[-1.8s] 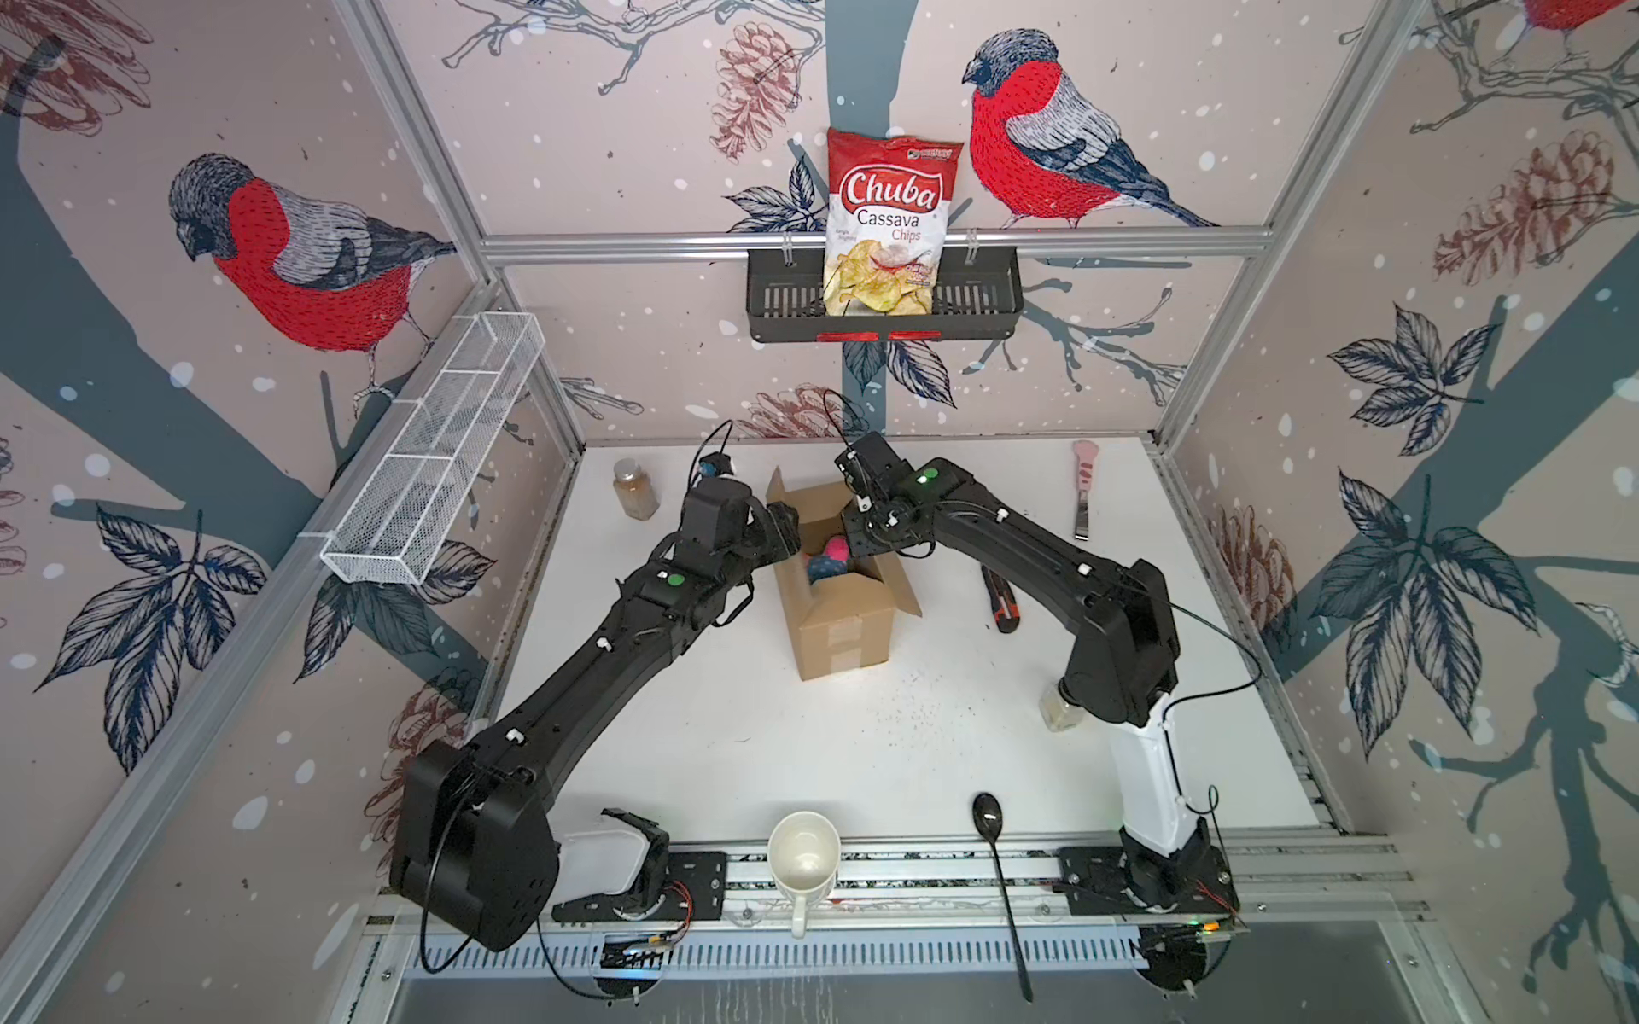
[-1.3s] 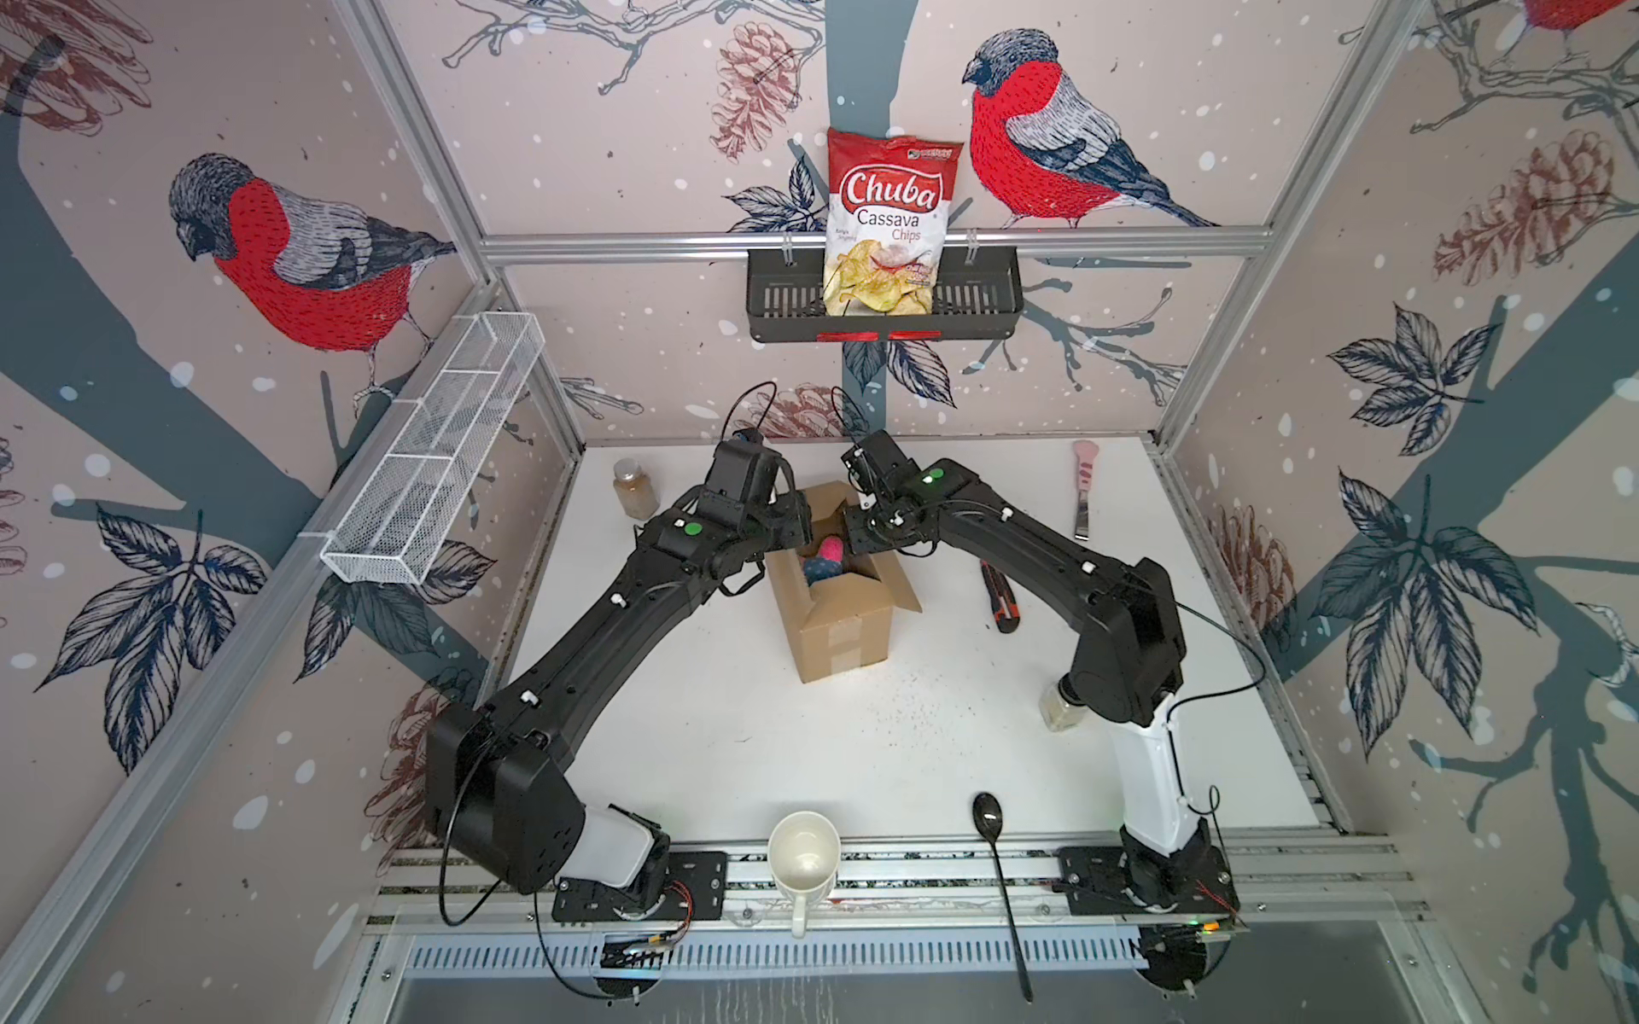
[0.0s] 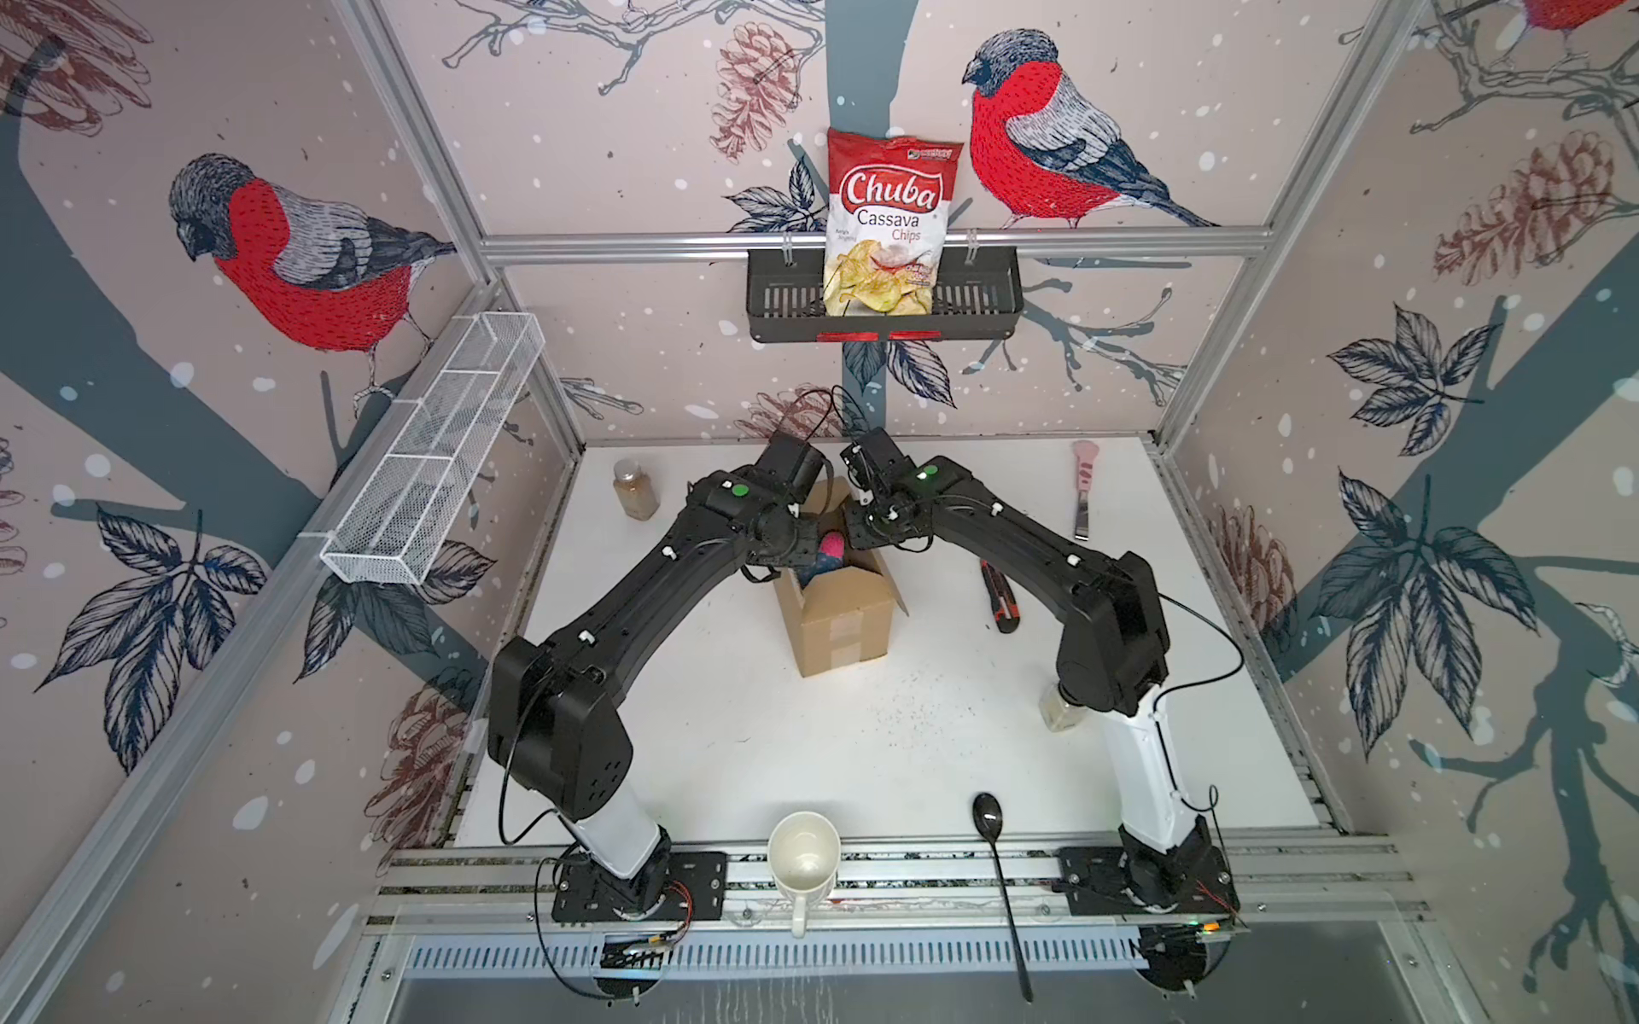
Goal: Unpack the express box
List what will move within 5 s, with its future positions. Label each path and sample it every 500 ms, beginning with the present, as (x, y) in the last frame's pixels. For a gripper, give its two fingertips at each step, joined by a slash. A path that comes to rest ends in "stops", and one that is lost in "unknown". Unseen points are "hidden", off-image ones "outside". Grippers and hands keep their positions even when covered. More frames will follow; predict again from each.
robot's left gripper: (774, 547)/(800, 548) (780, 542)/(798, 542) (784, 537)/(798, 536) (779, 536)/(790, 534) (782, 536)/(806, 531) (776, 504)/(804, 500) (741, 539)/(769, 532) (734, 563)/(760, 555) (742, 572)/(767, 564) stops
robot's right gripper: (856, 533)/(869, 531) (857, 534)/(869, 531) (860, 536)/(871, 534) (860, 535)/(871, 534) (854, 532)/(881, 527) (857, 539)/(896, 524) (855, 548)/(887, 517) (837, 527)/(866, 493) (846, 498)/(856, 488) (837, 522)/(861, 493) (826, 513)/(846, 485)

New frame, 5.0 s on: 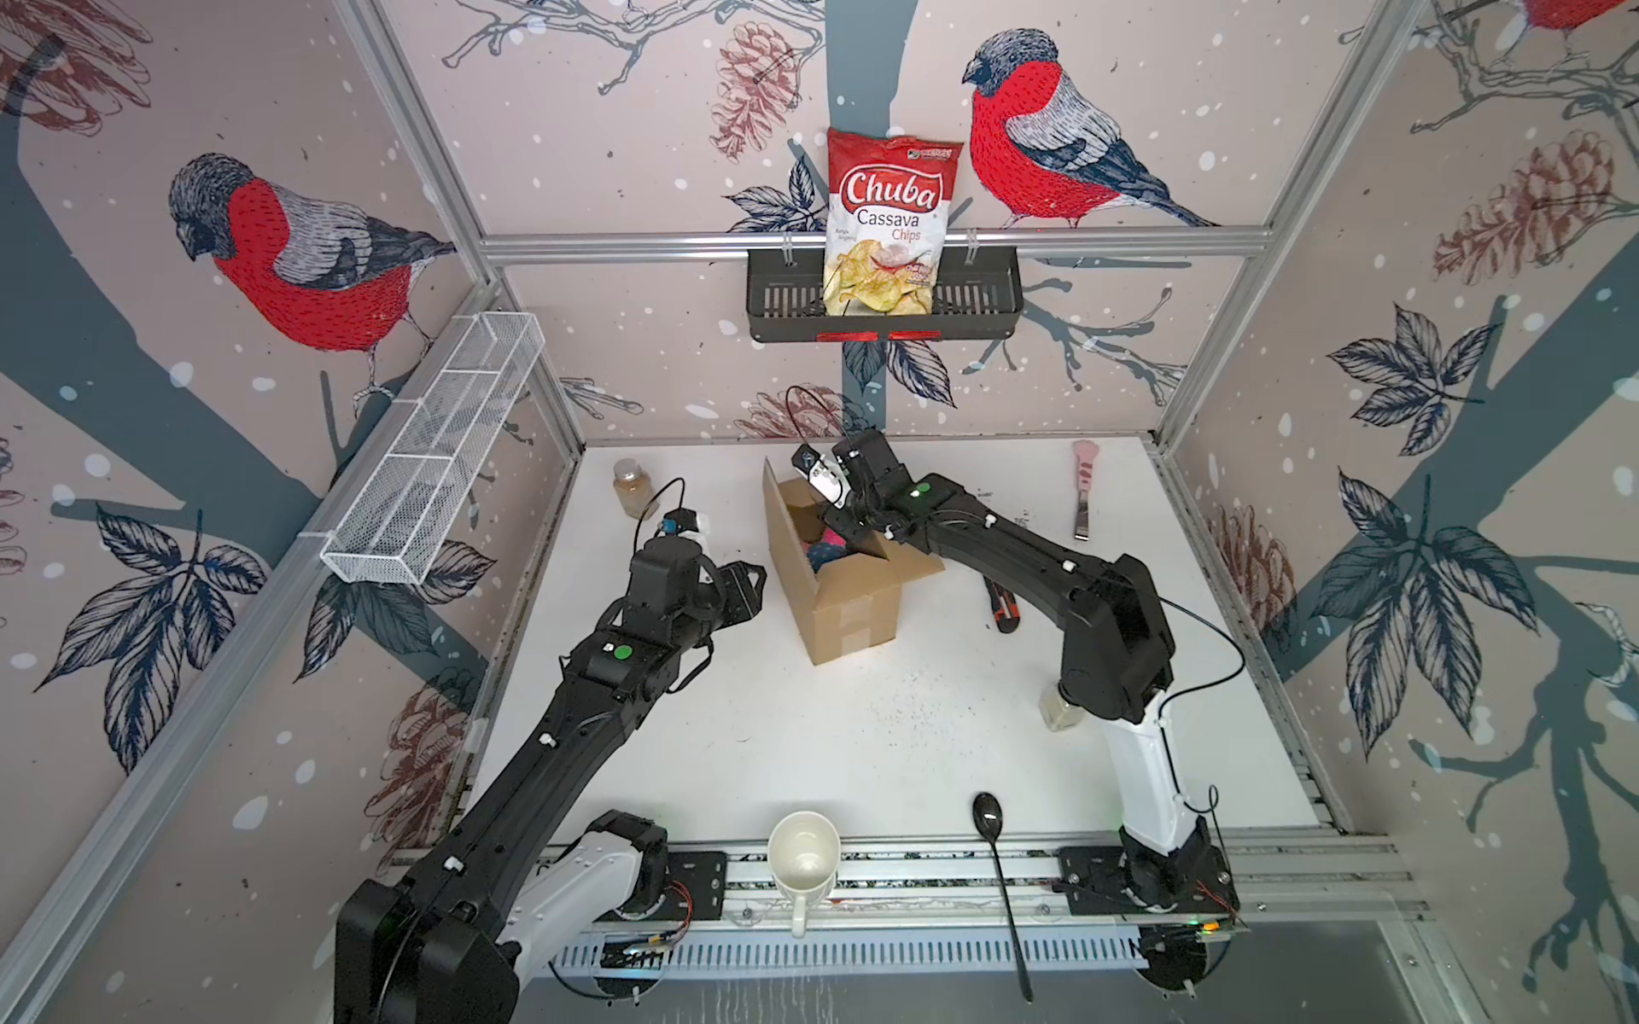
pink and white plush toy: (832, 556) (830, 548) (830, 548) (830, 548) (830, 546) (840, 535) (843, 532) hidden hidden (858, 576) (862, 582)
robot's left gripper: (739, 580)/(764, 572) (742, 586)/(765, 578) (721, 550)/(744, 541) (718, 471)/(729, 466) (747, 468)/(756, 465) (772, 507)/(780, 505) (740, 464)/(758, 460) (725, 488)/(744, 482) (712, 511)/(731, 504) (704, 484)/(724, 477) (721, 455)/(739, 449)
robot's right gripper: (826, 513)/(846, 485) (835, 479)/(837, 477) (869, 468)/(889, 461) (912, 592)/(914, 592) (897, 591)/(898, 591) (912, 568)/(914, 569) (902, 569)/(933, 572) (824, 514)/(861, 507) (801, 523)/(808, 521) (846, 594)/(848, 592) (894, 575)/(924, 561)

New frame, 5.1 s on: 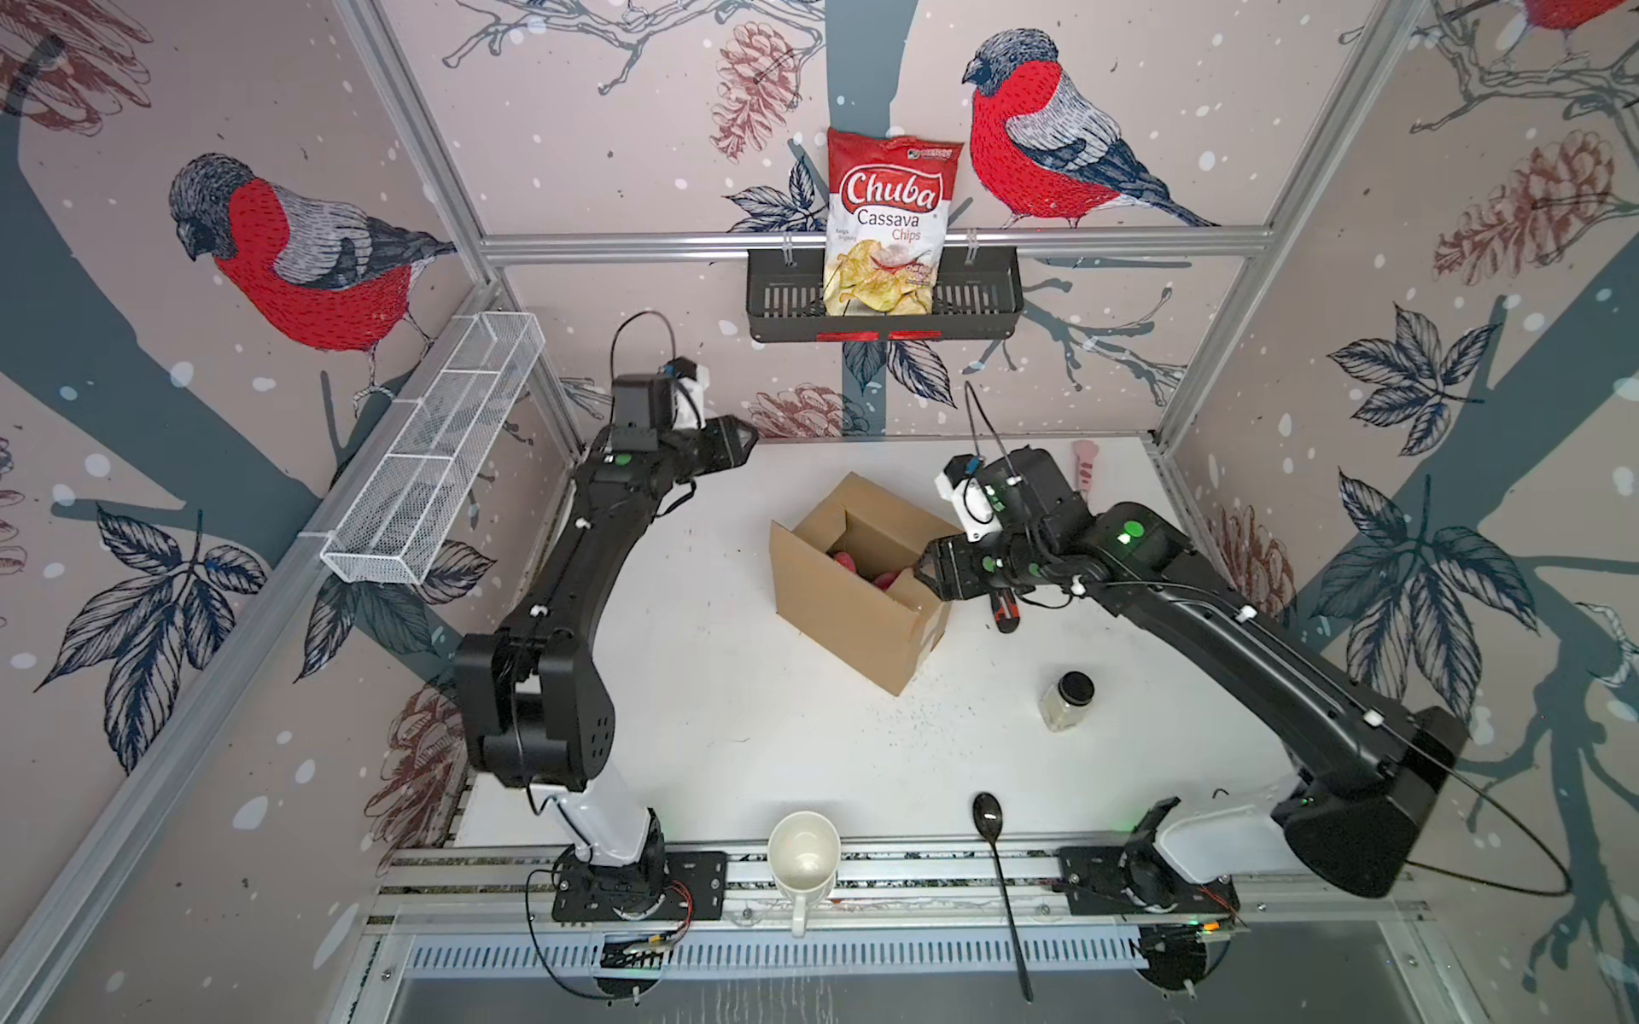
robot's left gripper: (735, 439)/(759, 433) (801, 455)/(854, 472) (813, 508)/(864, 538) (795, 522)/(833, 549) (787, 509)/(809, 523) (772, 515)/(791, 522) (752, 524)/(779, 526) (765, 532)/(786, 522) (776, 542)/(786, 535) (771, 525)/(781, 516) (761, 517)/(772, 506)
robot's right gripper: (916, 571)/(953, 562) (939, 590)/(977, 600) (935, 589)/(971, 600) (932, 585)/(966, 597) (933, 580)/(967, 592) (937, 574)/(972, 585) (935, 567)/(970, 578) (933, 559)/(969, 569) (919, 530)/(966, 540) (922, 534)/(975, 542) (929, 503)/(983, 510)

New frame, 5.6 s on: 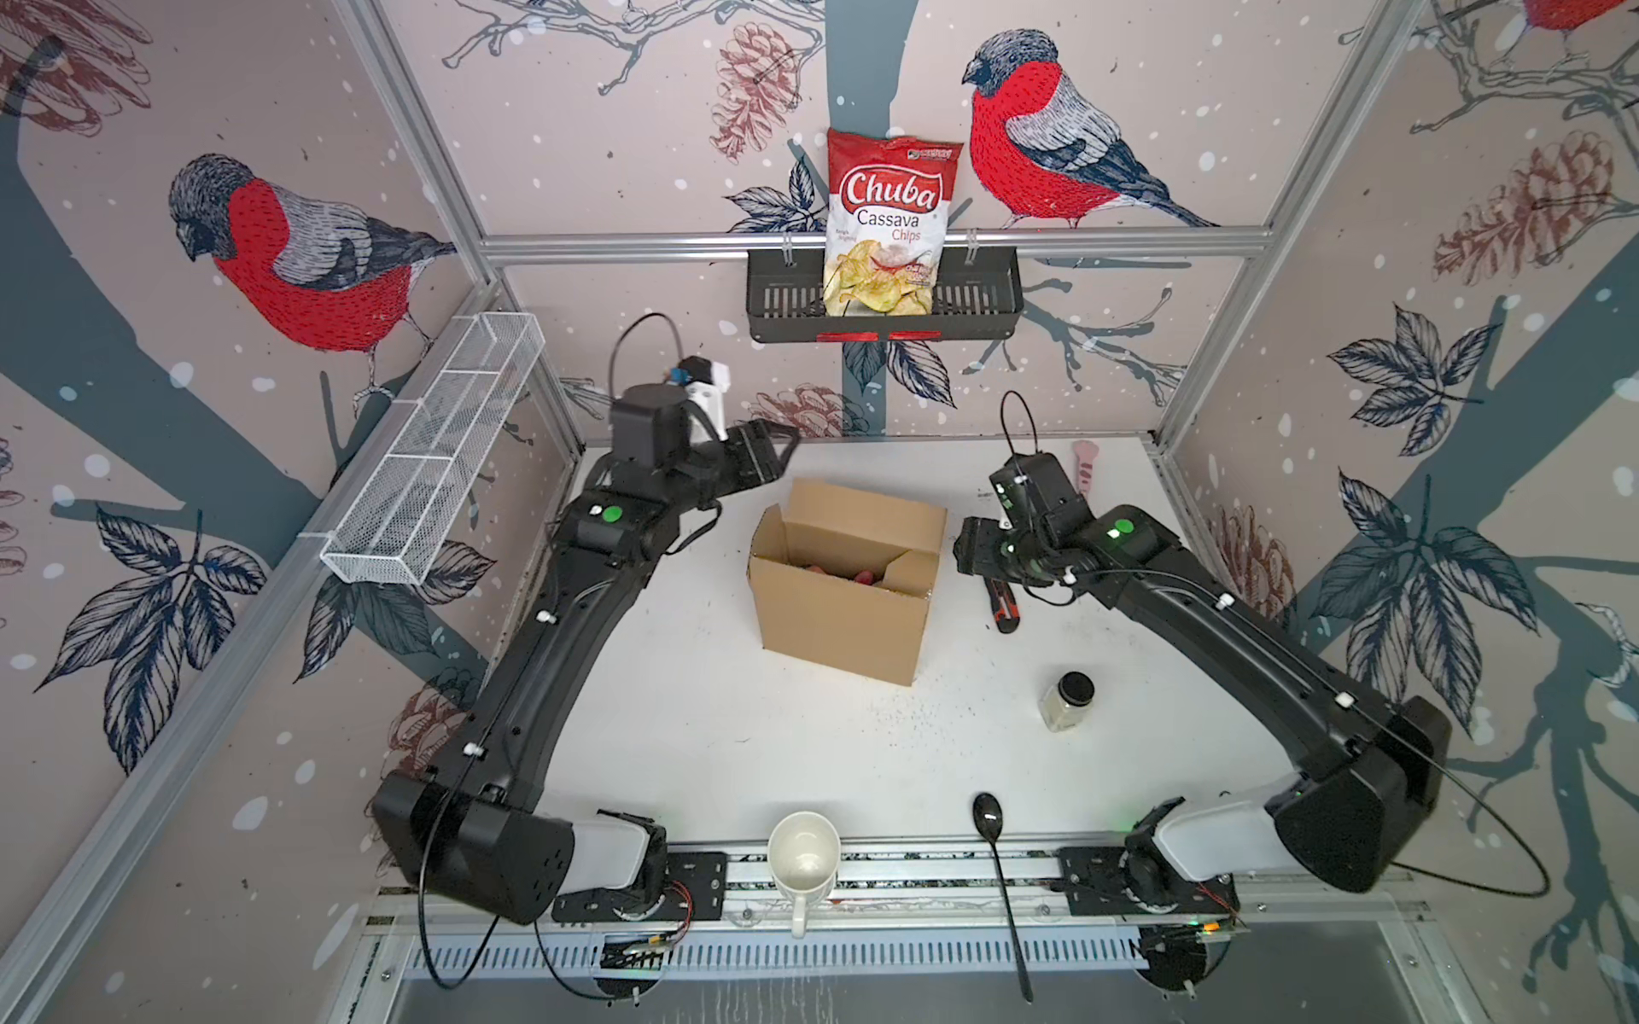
cardboard box: (845, 584) (846, 586) (847, 587) (849, 594) (856, 617) (858, 628) (852, 631) (843, 607) (835, 569) stops
robot's left gripper: (770, 444)/(800, 435) (864, 484)/(880, 487) (866, 550)/(879, 554) (859, 585)/(871, 590) (874, 588)/(887, 591) (892, 577)/(904, 581) (908, 568)/(920, 571) (917, 568)/(929, 570) (909, 542)/(921, 544) (857, 491)/(871, 493) (751, 612)/(764, 607)
robot's right gripper: (957, 548)/(1001, 556) (974, 576)/(982, 578) (960, 579)/(967, 582) (944, 580)/(951, 582) (934, 579)/(940, 582) (930, 580)/(936, 583) (924, 582)/(930, 585) (916, 584)/(922, 587) (924, 582)/(930, 585) (974, 534)/(983, 538) (953, 521)/(959, 523)

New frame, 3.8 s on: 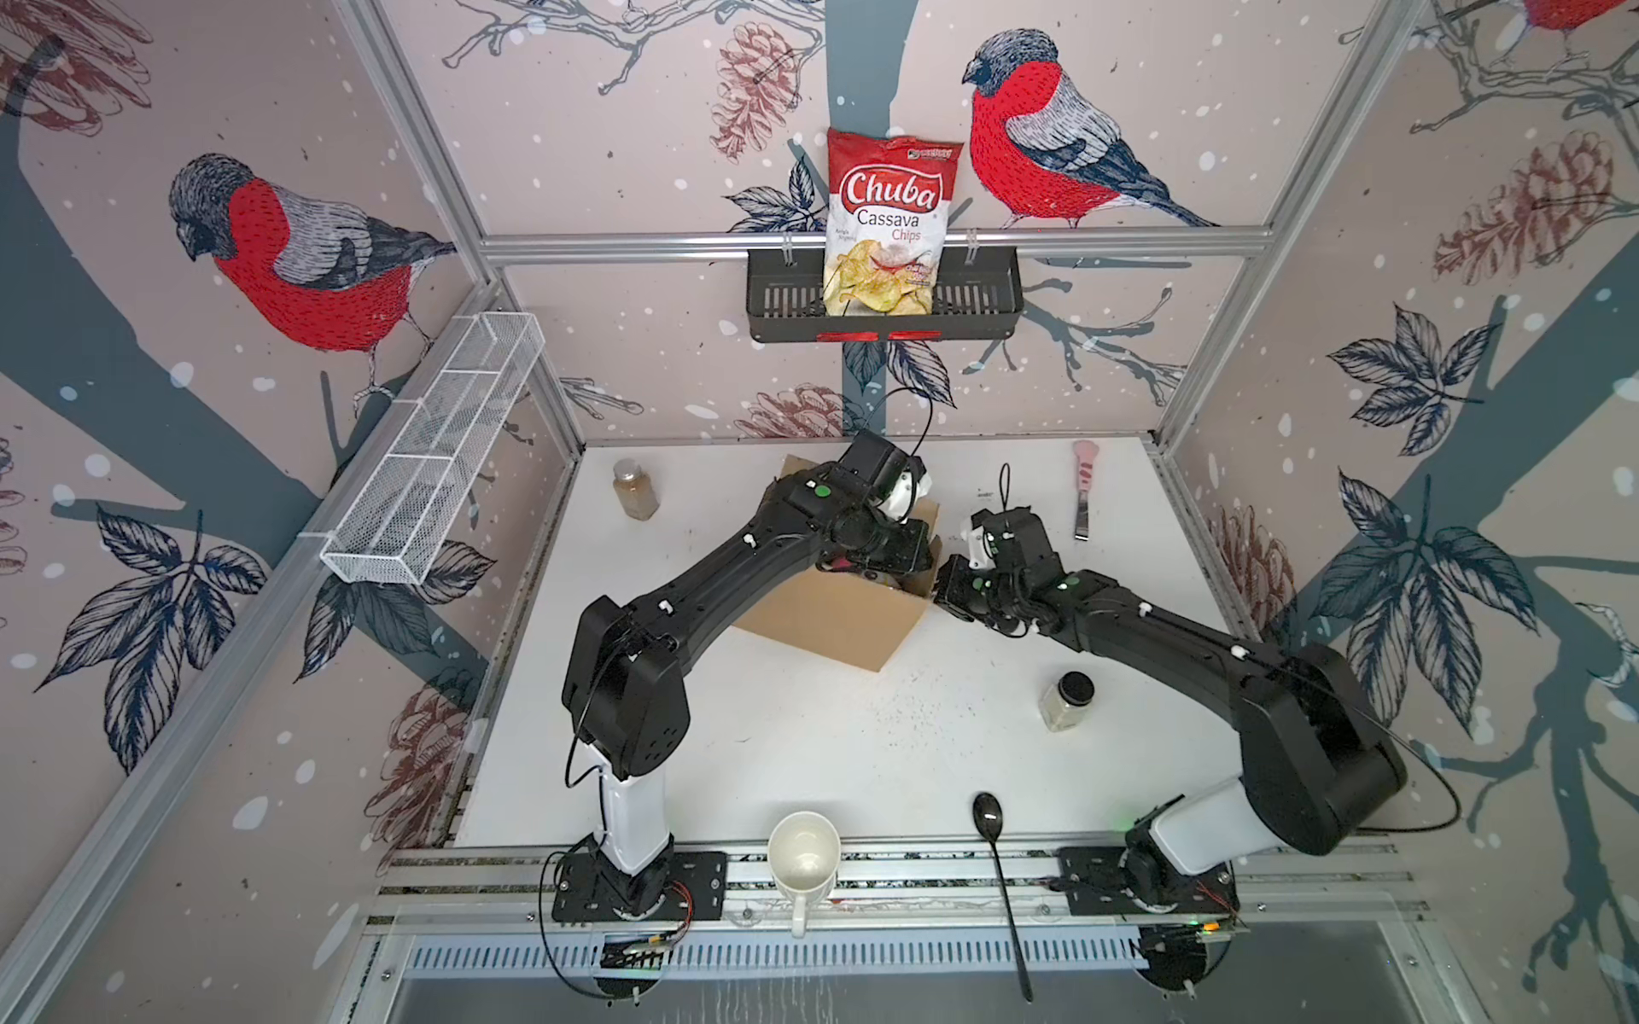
cardboard box: (835, 568) (836, 569) (837, 570) (837, 571) (842, 575) (848, 579) (853, 584) (860, 585) (866, 585) (873, 586) (880, 581)
robot's left gripper: (920, 561)/(931, 563) (886, 498)/(900, 501) (781, 562)/(795, 559) (748, 639)/(759, 632) (732, 629)/(739, 620) (761, 592)/(767, 584) (772, 575)/(779, 568) (744, 534)/(750, 527) (763, 510)/(770, 504) (804, 525)/(810, 521) (803, 550)/(809, 547)
robot's right gripper: (919, 587)/(924, 590) (940, 565)/(948, 569) (974, 517)/(982, 519) (934, 520)/(939, 523) (918, 543)/(922, 545) (917, 583)/(922, 585) (949, 588)/(957, 591) (910, 480)/(929, 483) (834, 520)/(854, 518) (833, 554)/(862, 551) (848, 571)/(891, 570)

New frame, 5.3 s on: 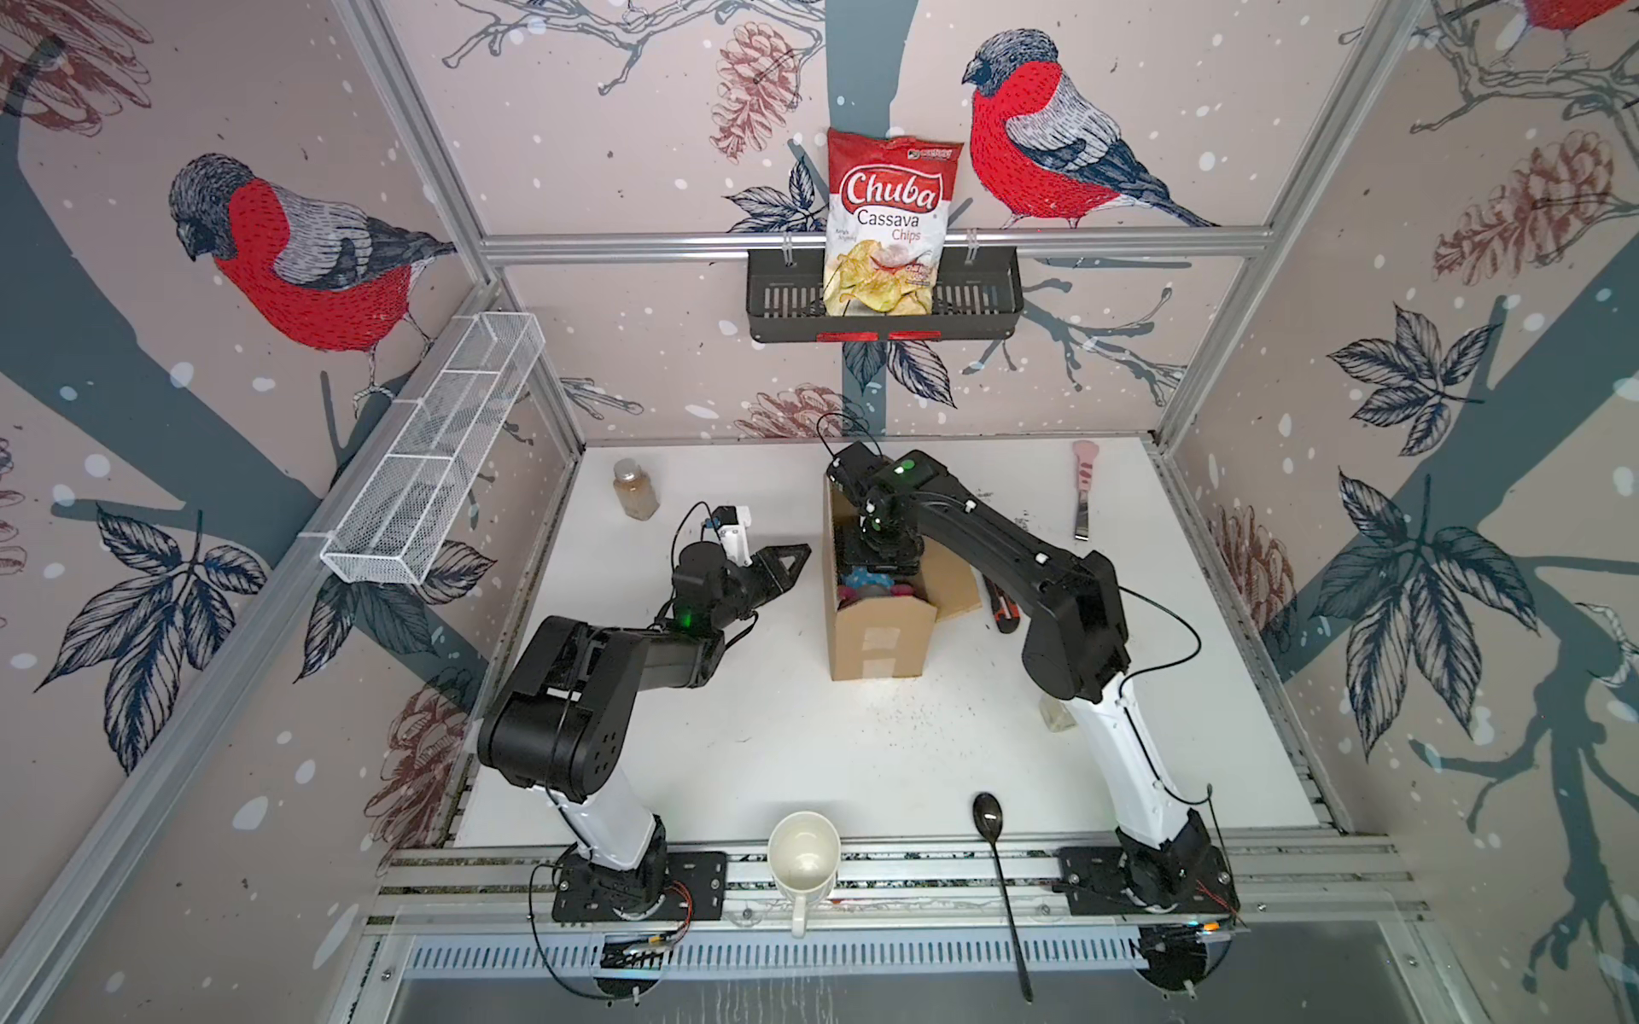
pink and white plush toy: (873, 586) hidden hidden (858, 573) (863, 560) (876, 543) (911, 517) (962, 502) (1016, 492) (1064, 529) (1108, 587)
robot's left gripper: (804, 552)/(809, 549) (802, 556)/(808, 553) (801, 555)/(807, 552) (801, 554)/(807, 550) (801, 545)/(807, 542) (797, 522)/(804, 519) (784, 493)/(793, 491) (771, 486)/(782, 484) (755, 492)/(770, 490) (741, 499)/(760, 496) (745, 502)/(768, 498)
robot's right gripper: (845, 571)/(888, 573) (845, 590)/(882, 592) (855, 588)/(860, 588) (843, 558)/(848, 558) (845, 532)/(850, 533) (863, 505)/(868, 506) (898, 470)/(903, 471) (958, 450)/(963, 451) (1008, 453)/(1013, 454) (1052, 482)/(1057, 483) (1110, 556)/(1115, 557)

